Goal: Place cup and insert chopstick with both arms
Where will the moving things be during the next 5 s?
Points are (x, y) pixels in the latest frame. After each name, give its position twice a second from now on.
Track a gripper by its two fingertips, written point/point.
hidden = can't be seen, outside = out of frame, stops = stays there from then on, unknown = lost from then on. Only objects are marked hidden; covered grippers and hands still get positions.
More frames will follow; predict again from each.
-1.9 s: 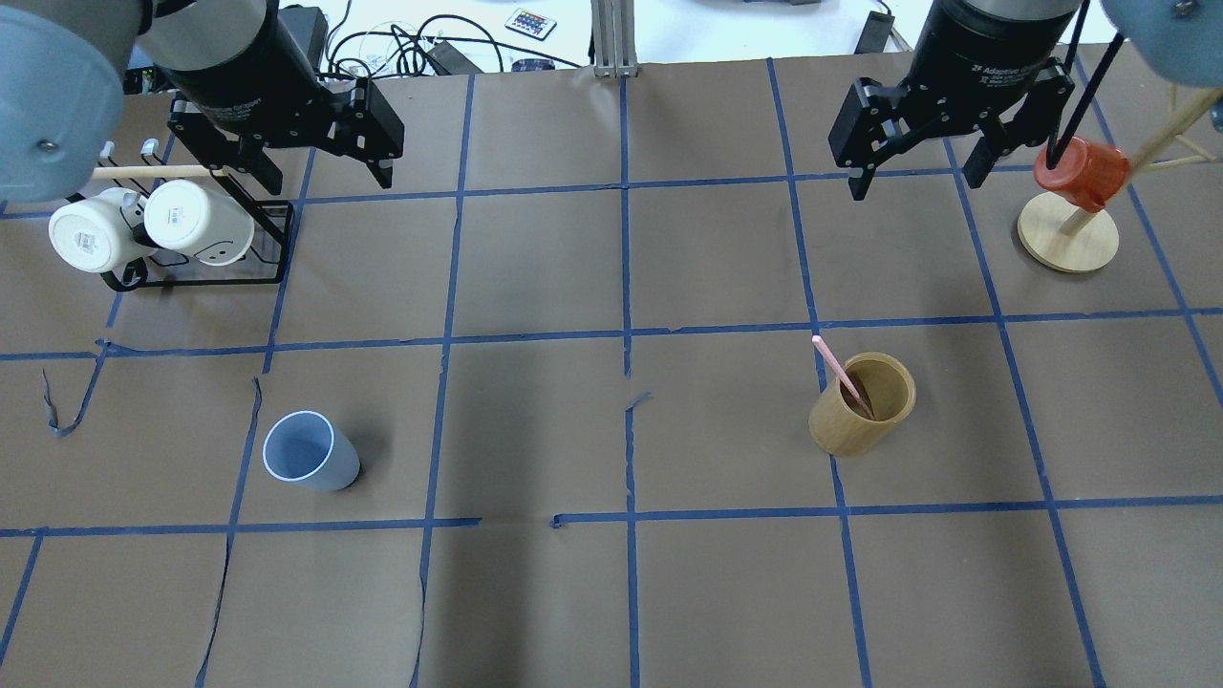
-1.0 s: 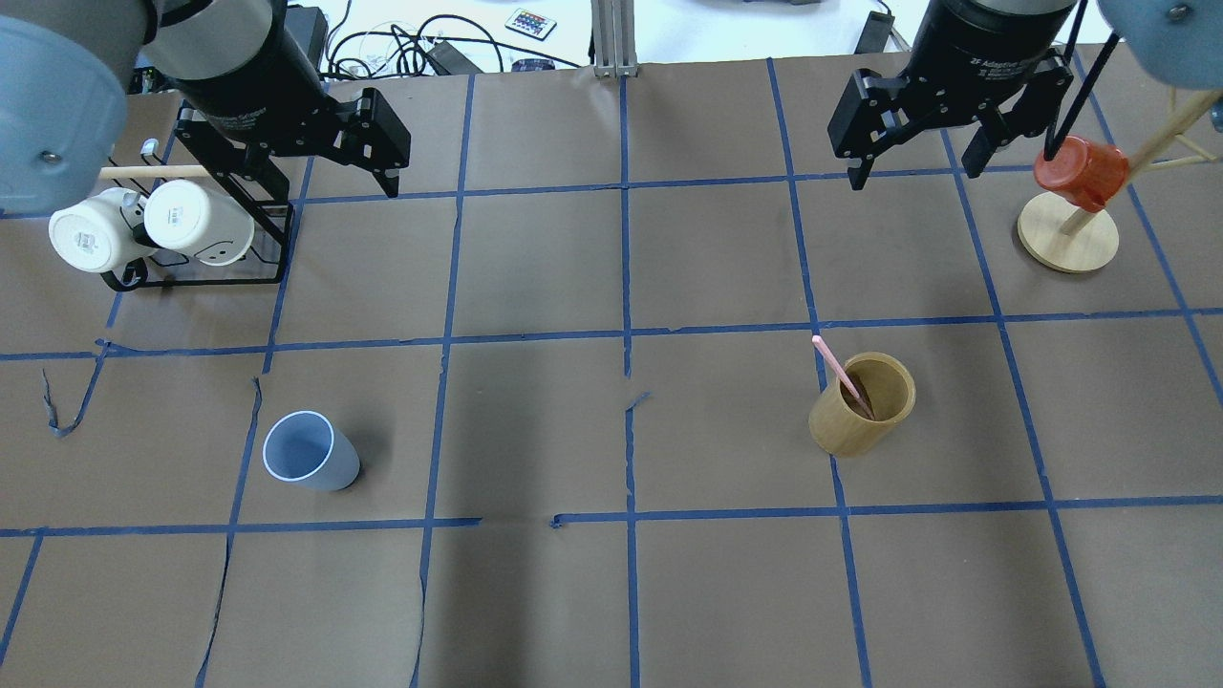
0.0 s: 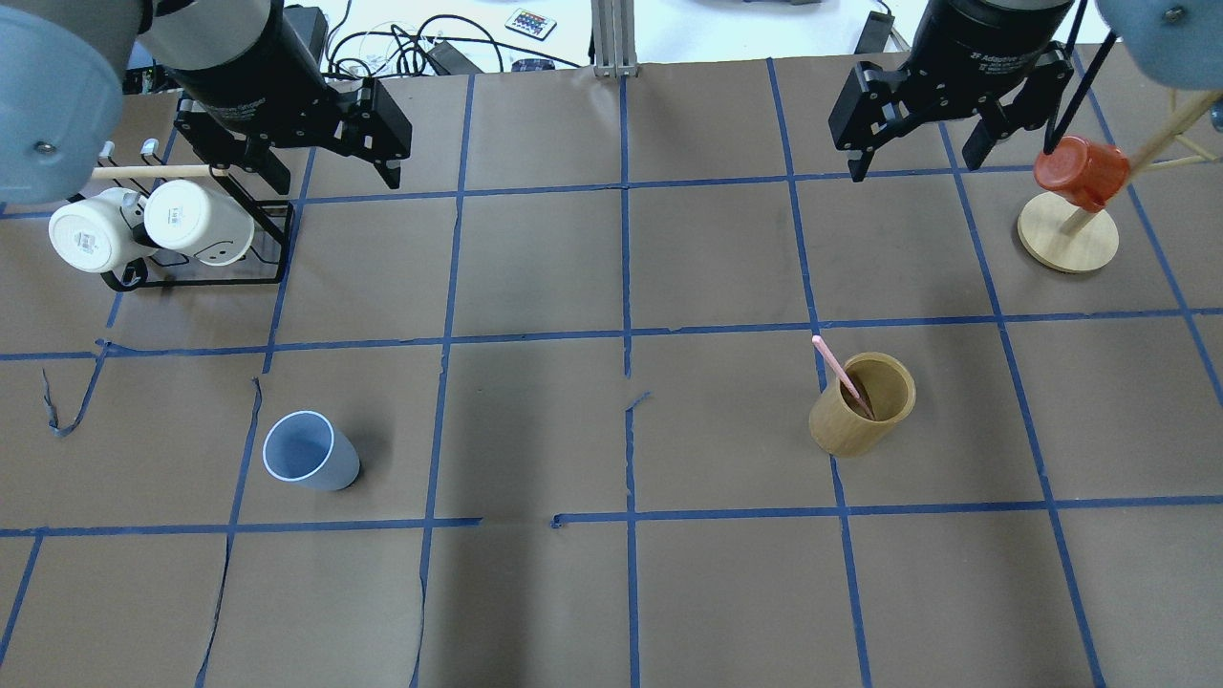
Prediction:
robot's left gripper: (290, 186)/(391, 180) (293, 185)/(393, 179) (297, 185)/(396, 178) (295, 189)/(395, 181) (290, 195)/(391, 189) (284, 210)/(386, 204) (279, 214)/(382, 209) (266, 215)/(365, 217) (202, 254)/(292, 261) (191, 334)/(270, 333) (218, 415)/(290, 410)
robot's right gripper: (859, 173)/(965, 163) (859, 170)/(965, 160) (859, 170)/(965, 168) (880, 186)/(985, 205) (895, 208)/(998, 237) (876, 256)/(966, 303) (825, 298)/(896, 357) (804, 311)/(862, 371) (800, 327)/(848, 380) (800, 347)/(816, 367) (806, 351)/(809, 355)

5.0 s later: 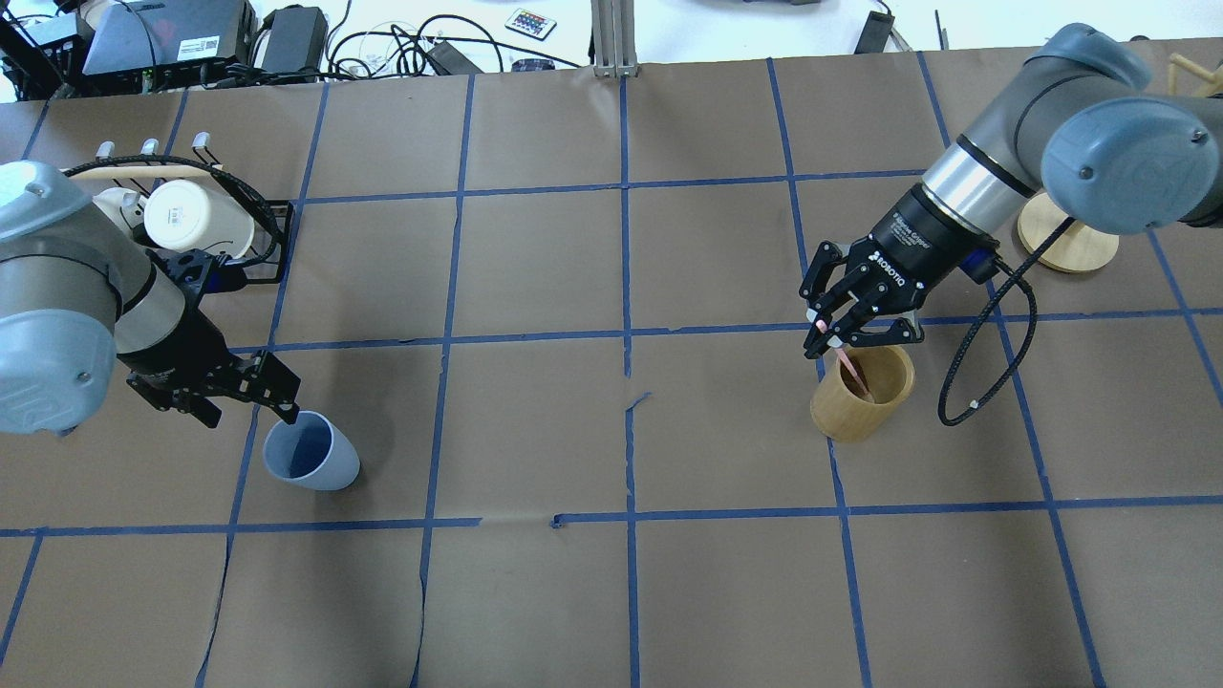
light blue cup: (311, 451) (311, 451) (313, 452) (326, 449) (408, 403) (524, 410) (594, 422) (619, 437) (612, 429) stops
pink chopstick: (850, 369) (853, 347) (856, 327) (864, 304) (866, 267) (870, 257) (872, 250) (873, 246) (873, 241) (866, 225) (756, 242)
robot's left gripper: (219, 419)/(291, 414) (226, 452)/(298, 447) (242, 472)/(288, 470) (280, 452)/(284, 451) (384, 409)/(388, 408) (528, 422)/(532, 421) (578, 444)/(583, 443) (584, 451)/(588, 450) (577, 448)/(600, 442) (495, 388)/(579, 381) (324, 286)/(415, 296)
robot's right gripper: (806, 349)/(809, 353) (809, 322)/(812, 326) (821, 303)/(824, 307) (822, 290)/(825, 294) (823, 242)/(826, 247) (825, 231)/(828, 236) (827, 225)/(830, 230) (827, 223)/(830, 228) (831, 217)/(834, 222) (823, 199)/(826, 205) (724, 204)/(727, 210)

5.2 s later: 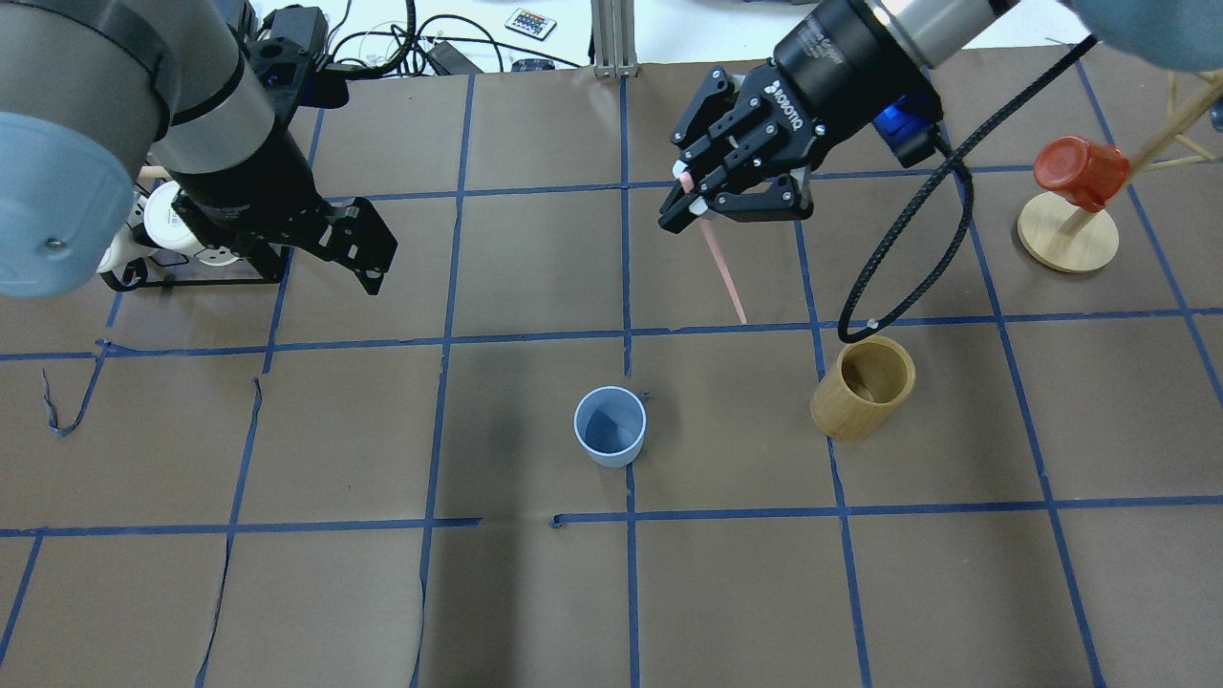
pink chopstick: (715, 248) (629, 295) (583, 348) (585, 371) (583, 398) (576, 402) stops
robot's left gripper: (283, 273)/(378, 285) (262, 232)/(361, 241) (261, 201)/(360, 207) (268, 200)/(368, 196) (272, 198)/(372, 192) (273, 199)/(372, 193) stops
robot's right gripper: (665, 222)/(667, 227) (554, 279)/(556, 285) (534, 334)/(536, 339) (536, 347)/(538, 353) (535, 341)/(553, 385) (544, 312)/(573, 382) (634, 232)/(684, 309) (743, 225)/(831, 266) (888, 221)/(995, 235) (901, 228)/(1016, 235) (862, 236)/(973, 236)

